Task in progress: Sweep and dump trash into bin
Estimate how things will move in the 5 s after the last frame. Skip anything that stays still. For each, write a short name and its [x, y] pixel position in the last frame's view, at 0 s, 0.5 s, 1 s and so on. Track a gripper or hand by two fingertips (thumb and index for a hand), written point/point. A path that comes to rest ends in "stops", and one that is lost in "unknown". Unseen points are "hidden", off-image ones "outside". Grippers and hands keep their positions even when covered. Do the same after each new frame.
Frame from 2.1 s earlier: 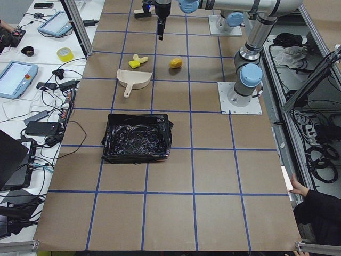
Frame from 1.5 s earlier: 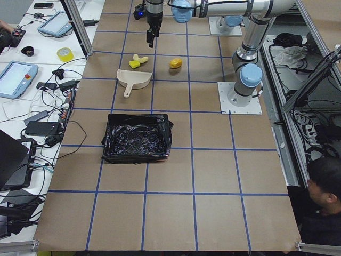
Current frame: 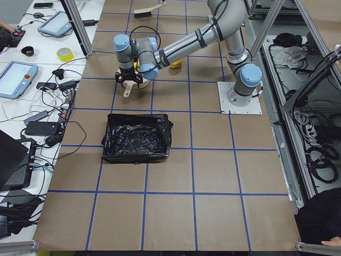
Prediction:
hand brush with black bristles: [147, 11] [147, 11] [147, 12] [147, 12] [148, 13] [149, 14] [150, 16] [152, 21] [153, 25] [153, 26] [154, 29]
hand on the right: [330, 240]/[321, 242] [330, 239]/[322, 245] outside outside outside outside outside outside [327, 224]/[334, 232] outside outside
robot's left gripper: [124, 87]/[138, 87] [123, 90]/[137, 91] [124, 92]/[137, 93] [126, 93]/[135, 93] [128, 93]/[134, 93] [129, 94]/[134, 94] [129, 92]/[134, 93] stops
robot's right gripper: [163, 1]/outside [163, 8]/[158, 3] [164, 9]/[160, 5] [163, 8]/[161, 6] [162, 5]/[161, 3] [164, 7]/[163, 5] [167, 13]/[166, 10] [169, 20]/[168, 17] [170, 23]/[170, 20] [171, 26]/[171, 23] [171, 28]/[171, 25]

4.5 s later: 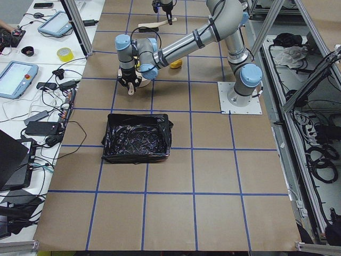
beige dustpan: [135, 79] [135, 79] [135, 79] [135, 79] [135, 79] [136, 79] [136, 79] [140, 79] [153, 80] [163, 81] [166, 81]
hand brush with black bristles: [153, 26] [154, 29] [152, 35] [149, 42] [146, 48] [146, 52] [145, 56] [148, 55] [157, 41] [165, 31] [169, 32]
yellow sponge piece: [134, 64] [134, 64] [134, 64] [134, 64] [134, 64] hidden hidden hidden hidden [163, 82] [165, 82]
robot's left gripper: [130, 91]/[135, 91] [130, 91]/[135, 91] [130, 91]/[135, 91] [130, 91]/[135, 91] [131, 91]/[136, 91] [131, 91]/[136, 91] [131, 91]/[136, 91] [134, 91]/[139, 92] [147, 93]/[152, 93] [160, 93]/[165, 93] [166, 92]/[171, 92]
robot's right gripper: [171, 26]/[171, 23] [171, 28]/[171, 25] [171, 34]/[171, 31] [163, 42]/[163, 39] [158, 52]/[158, 49] [160, 64]/[160, 61] [160, 70]/[160, 67] [159, 55]/[159, 52] [168, 37]/[168, 34] [184, 31]/[184, 28] [187, 31]/[187, 28]

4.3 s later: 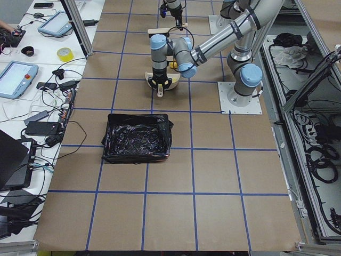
beige dustpan: [162, 81] [165, 81] [168, 81] [170, 81] [170, 81] [170, 81] [170, 81] [170, 81] [167, 81] [163, 81] [158, 82]
hand brush with black bristles: [164, 31] [168, 32] [172, 33] [176, 34] [177, 42] [177, 53] [174, 61] [169, 67] [162, 57] [155, 41] [149, 26]
yellow sponge piece: [162, 82] [165, 82] [167, 82] [170, 82] [170, 82] [170, 82] [169, 82] [169, 82] [166, 82] [162, 82] [157, 83]
curved pale bread piece: [165, 79] [168, 79] [171, 79] [173, 79] [174, 79] [174, 79] [174, 79] [174, 80] hidden hidden hidden
orange-yellow bread roll: [176, 63] [176, 63] [176, 63] [176, 63] [176, 63] [176, 63] [171, 67] [164, 73] [160, 75] [156, 74] [151, 76]
robot's left gripper: [157, 93]/[162, 93] [164, 92]/[169, 93] [168, 92]/[173, 92] [168, 92]/[173, 92] [168, 92]/[173, 92] [168, 92]/[173, 92] [168, 92]/[173, 92] [167, 92]/[172, 92] [167, 94]/[172, 94] [165, 94]/[171, 94] [160, 95]/[166, 94]
robot's right gripper: [180, 31]/[180, 28] [186, 31]/[187, 28] [188, 32]/[188, 29] [191, 33]/[191, 30] [198, 42]/[198, 39] [200, 54]/[201, 51] [194, 64]/[194, 61] [186, 70]/[186, 68] [183, 60]/[183, 58] [173, 42]/[173, 39] [165, 25]/[166, 22]

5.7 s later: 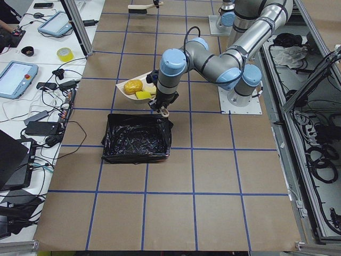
beige dustpan: [142, 91] [144, 111] [146, 130] [148, 139] [148, 133] [146, 126] [147, 122] [140, 118] [133, 113] [130, 98] [128, 83]
yellow sponge piece: [143, 95] [144, 112] [145, 129] [145, 135] [143, 132] hidden [134, 132] stops
curved pale bread piece: [151, 90] [153, 107] [155, 125] [156, 132] [153, 131] [148, 132] stops
orange-yellow bread roll: [133, 86] [135, 104] [137, 122] [137, 129] [135, 126] hidden hidden hidden [135, 126] stops
robot's left gripper: [157, 109]/[163, 106] [170, 136]/[175, 132] [172, 153]/[178, 149] [160, 144]/[167, 141] [151, 134]/[159, 132] [145, 120]/[153, 119] [148, 115]/[156, 114] [145, 115]/[153, 115] [133, 115]/[141, 116] [127, 106]/[135, 107] [127, 98]/[133, 98]
robot's right gripper: [159, 8]/[159, 6] [158, 8]/[158, 6] [160, 10]/[160, 8] [160, 10]/[160, 8] [160, 11]/[160, 9] [160, 12]/[160, 8] [160, 12]/[160, 6] [159, 10]/[159, 3] [156, 1]/outside outside outside

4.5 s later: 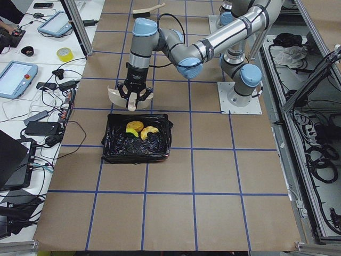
beige dustpan: [131, 98] [128, 84] [129, 79] [131, 80] [133, 80] stops
robot's left gripper: [128, 106]/[135, 107] [127, 98]/[133, 98] [126, 92]/[131, 91] [127, 93]/[132, 93] [127, 93]/[132, 93] [125, 90]/[136, 90] [124, 76]/[138, 75] [127, 63]/[140, 60] [131, 57]/[143, 51] [137, 52]/[146, 43] [145, 49]/[150, 39]

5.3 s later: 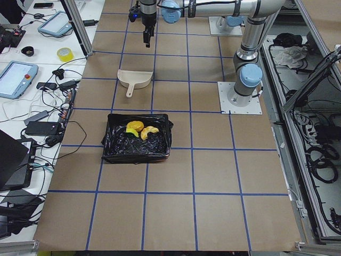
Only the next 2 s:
robot's left gripper: [149, 47]/[152, 37] [154, 47]/[155, 37] stops

